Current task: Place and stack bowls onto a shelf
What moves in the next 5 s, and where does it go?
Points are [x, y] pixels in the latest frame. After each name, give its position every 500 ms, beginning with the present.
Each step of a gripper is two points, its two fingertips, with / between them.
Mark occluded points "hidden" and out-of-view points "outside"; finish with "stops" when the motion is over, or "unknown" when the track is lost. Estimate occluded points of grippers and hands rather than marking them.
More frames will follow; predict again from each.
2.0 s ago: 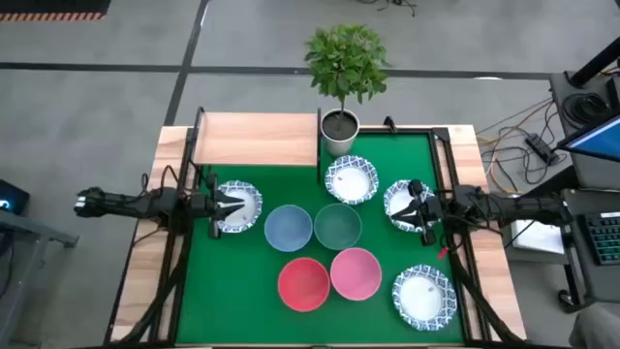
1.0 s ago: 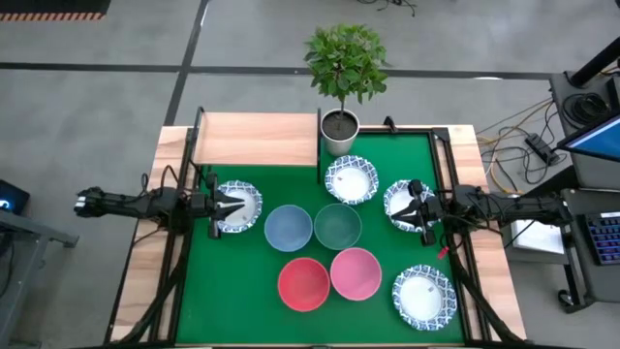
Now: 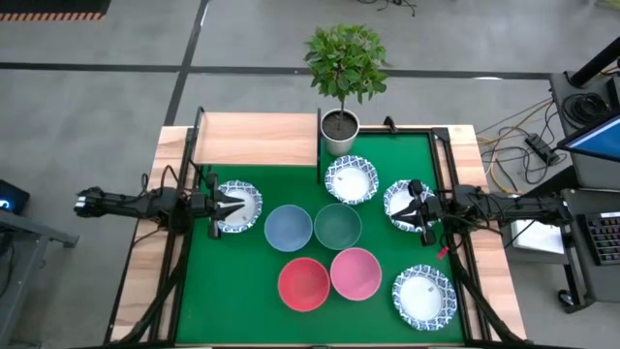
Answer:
robot's left gripper: [244, 201]/[244, 204] [244, 201]/[244, 204] [233, 191]/[232, 194] [218, 177]/[218, 179] [234, 171]/[235, 173] [247, 179]/[248, 182] [249, 179]/[249, 182] [247, 181]/[247, 184] stops
robot's right gripper: [390, 220]/[390, 220] [389, 217]/[389, 217] [388, 212]/[388, 212] [392, 203]/[392, 203] [386, 190]/[386, 190] [369, 188]/[369, 188] [348, 191]/[348, 191] [358, 198]/[358, 198] [342, 202]/[342, 202] [324, 236]/[324, 236] [325, 238]/[325, 238]

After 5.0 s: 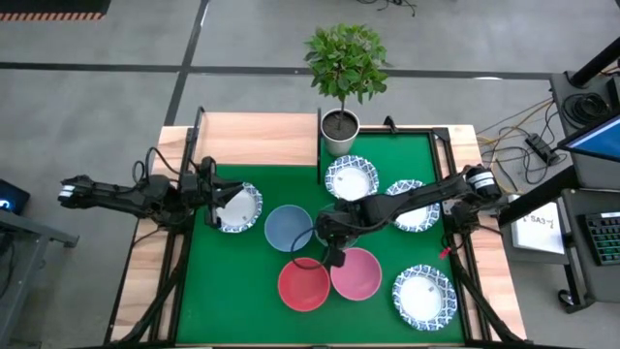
green bowl: [338, 227] [338, 226] [335, 224] [329, 220] [323, 217] [294, 194] [276, 157] [281, 134] stops
robot's left gripper: [243, 183]/[244, 186] [243, 183]/[244, 186] [244, 183]/[244, 186] [244, 183]/[244, 186] [244, 181]/[244, 184] [229, 177]/[229, 180] [216, 183]/[216, 186] stops
robot's right gripper: [325, 238]/[325, 238] [324, 243]/[326, 233] [325, 249]/[328, 239] [327, 244]/[327, 244] [319, 237]/[319, 237] [294, 223]/[294, 223] [268, 181]/[268, 181] [279, 152]/[279, 152] stops

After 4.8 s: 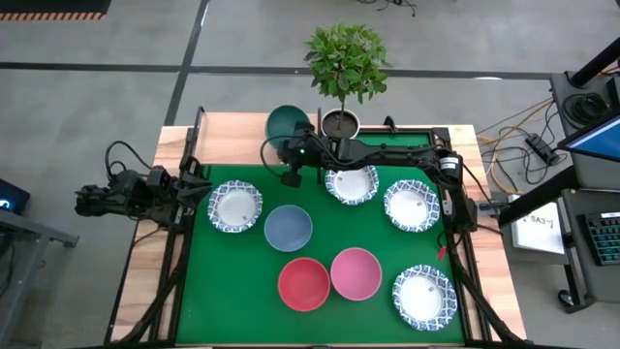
robot's left gripper: [212, 184]/[212, 187] [212, 184]/[212, 187] [212, 184]/[212, 187] [214, 185]/[213, 187] [222, 177]/[222, 180] [243, 174]/[243, 176] [254, 182]/[255, 184] [242, 227]/[243, 230] [241, 221]/[243, 232] [242, 225]/[244, 232] [241, 230]/[241, 230]
robot's right gripper: [281, 150]/[281, 150] [280, 152]/[281, 146] [277, 146]/[280, 139] [288, 164]/[288, 158] [310, 196]/[310, 194] [335, 213]/[335, 211] [343, 213]/[343, 212] [343, 214]/[343, 212] stops

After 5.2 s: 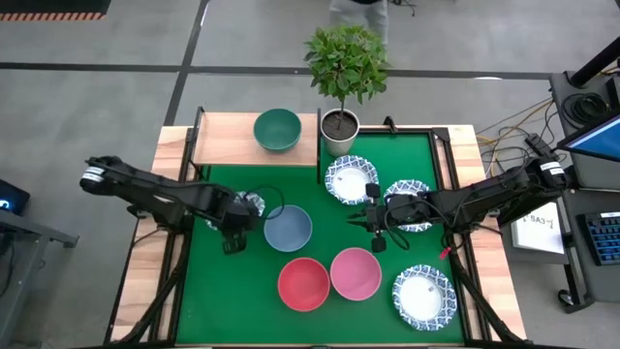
blue-patterned paper plate: [234, 210] [236, 159] [220, 135] stops
robot's left gripper: [238, 227]/[238, 227] [234, 182]/[234, 182] [225, 159]/[225, 159] [227, 146]/[228, 148] [232, 149]/[237, 159] [259, 165]/[263, 174] [272, 215]/[272, 227] [281, 237]/[280, 249] [280, 245]/[278, 258] [279, 252]/[279, 252] [275, 246]/[275, 246]
robot's right gripper: [346, 221]/[346, 219] [346, 222]/[346, 220] [346, 222]/[346, 220] [346, 222]/[346, 220] [346, 222]/[346, 220] [346, 210]/[346, 208] [347, 206]/[347, 205] [348, 208]/[348, 206] [350, 211]/[350, 210] stops

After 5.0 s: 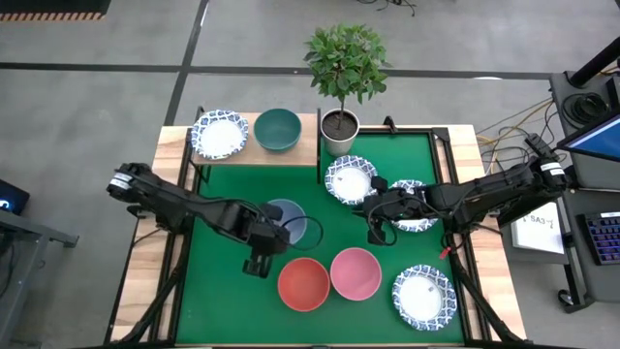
blue bowl: [283, 223] [284, 175] [277, 134] [276, 121] [279, 125] stops
robot's left gripper: [275, 246]/[275, 246] [275, 199]/[275, 199] [271, 151]/[271, 151] [273, 142]/[273, 142] [279, 145]/[279, 145] [279, 144]/[279, 147] [279, 139]/[279, 146] [286, 134]/[286, 135] [289, 141]/[289, 141] stops

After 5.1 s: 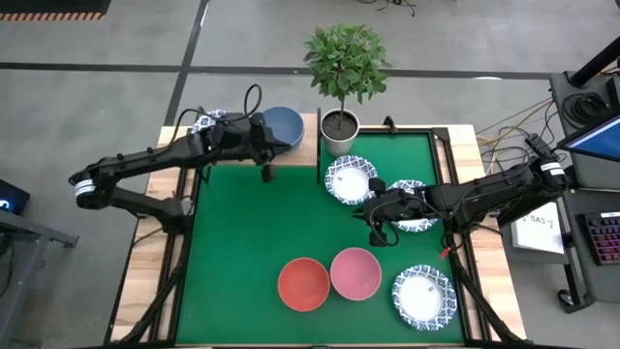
blue-patterned paper plate: [352, 179] [352, 179] [352, 179] [352, 179] [352, 179] [352, 179] [352, 180] [352, 181] [352, 181] [355, 191] [329, 212]
robot's left gripper: [290, 147]/[290, 147] [293, 206]/[293, 206] [297, 223]/[297, 223] [323, 211]/[323, 211] [334, 193]/[335, 200] [346, 195]/[346, 203] [346, 194]/[346, 201] [345, 200]/[345, 207] [345, 203]/[345, 203] [345, 210]/[345, 210] [314, 230]/[314, 230]
robot's right gripper: [351, 216]/[351, 214] [351, 216]/[351, 214] [351, 217]/[351, 216] [353, 217]/[353, 216] [364, 215]/[364, 213] [368, 215]/[368, 214] stops

